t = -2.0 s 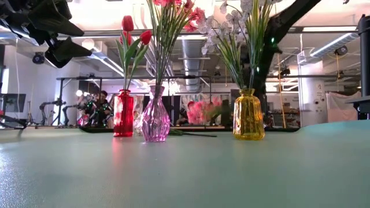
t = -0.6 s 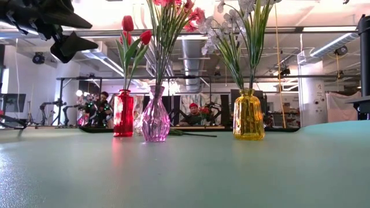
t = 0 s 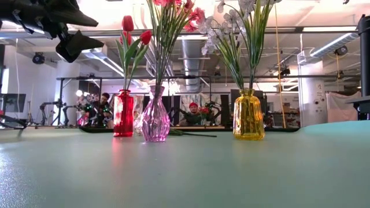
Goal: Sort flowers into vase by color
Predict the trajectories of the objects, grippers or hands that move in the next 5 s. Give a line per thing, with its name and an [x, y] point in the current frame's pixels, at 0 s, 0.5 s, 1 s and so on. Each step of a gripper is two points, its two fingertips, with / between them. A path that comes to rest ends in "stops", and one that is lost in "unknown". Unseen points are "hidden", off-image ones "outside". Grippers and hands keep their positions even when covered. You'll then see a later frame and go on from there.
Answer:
pink flower bunch: hidden hidden hidden hidden [146, 14] [145, 24] [145, 30] [146, 35] [146, 38] [146, 42] [146, 45]
robot's left gripper: [103, 45]/[97, 27] [104, 48]/[99, 31] [105, 47]/[99, 30] [106, 51]/[101, 35] [108, 54]/[104, 38] [108, 53]/[104, 37] [108, 54]/[104, 38] [109, 57]/[105, 42] stops
robot's right gripper: outside outside outside outside outside outside outside outside [140, 4]/[140, 4] [145, 19]/[145, 19] [141, 27]/[141, 27]

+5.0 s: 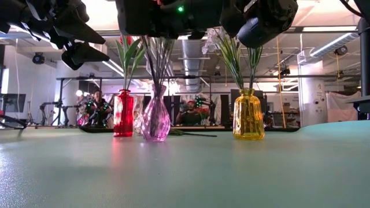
robot's left gripper: [108, 59]/[104, 44] [108, 59]/[104, 44] [108, 59]/[104, 44] [108, 60]/[104, 45] [107, 60]/[103, 46] [107, 60]/[103, 46] [107, 60]/[103, 46] [115, 41]/[109, 24] [125, 34]/[120, 18] [105, 30]/[98, 16] [64, 31]/[54, 14]
robot's right gripper: [141, 27]/[141, 27] [141, 27]/[141, 27] [141, 27]/[141, 27] [142, 30]/[149, 30] [140, 28]/[153, 30] [137, 27]/[154, 29] [137, 24]/[160, 27] [142, 16]/[166, 20] [150, 11]/[176, 12] [152, 7]/[175, 5] outside

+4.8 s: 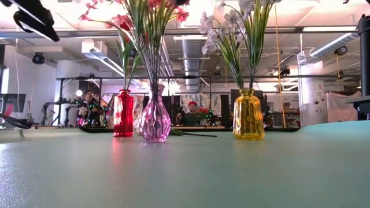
pink flower bunch: [140, 47] [140, 47] [140, 47] [140, 47] [141, 47] [142, 47] [145, 47] [147, 46] [153, 45] stops
robot's left gripper: [58, 41]/[50, 26] [62, 37]/[49, 21] [96, 11]/outside [111, 17]/[121, 10] [126, 44]/[142, 39] [137, 42]/[153, 40] [145, 41]/[147, 40] [146, 41]/[146, 41] [148, 45]/[148, 45] stops

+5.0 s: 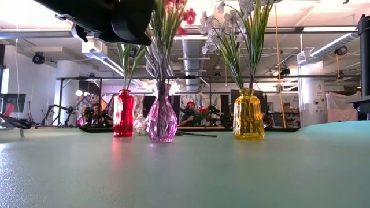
robot's left gripper: [148, 44]/[148, 44] [144, 43]/[150, 43] [140, 37]/[150, 36] [124, 29]/[131, 26] [113, 7]/outside outside outside outside outside outside outside
robot's right gripper: outside outside outside outside outside [215, 6]/[222, 9] [221, 41]/[227, 45] [232, 74]/[237, 79] [227, 82]/[231, 87] [213, 80]/[216, 85] [206, 94]/[210, 100]

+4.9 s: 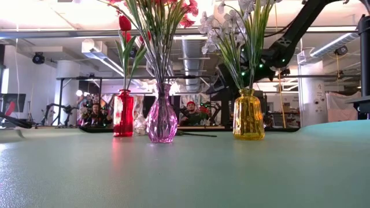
white flower bunch: [168, 128] [168, 128] [168, 128] [168, 128] [168, 128] [168, 128] [168, 128] [169, 128] [170, 128] [171, 128] [184, 128]
robot's right gripper: [207, 92]/[211, 97] [200, 110]/[202, 114] [194, 115]/[197, 116] [190, 103]/[192, 105] [192, 97]/[194, 99] [193, 96]/[197, 98] [188, 109]/[192, 112] [180, 121]/[183, 123] [184, 133]/[187, 133] [188, 136]/[189, 136] [207, 135]/[207, 135]

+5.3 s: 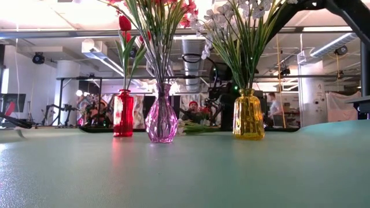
white flower bunch: [196, 127] [197, 128] [197, 128] [195, 118] hidden hidden hidden hidden hidden hidden hidden
robot's left gripper: outside outside outside outside [84, 5]/outside outside outside outside outside outside outside
robot's right gripper: [222, 129]/[222, 129] [209, 125]/[211, 125] [206, 137]/[208, 136] [205, 122]/[205, 122] [209, 72]/[209, 72] [218, 3]/[218, 3] outside outside outside outside outside

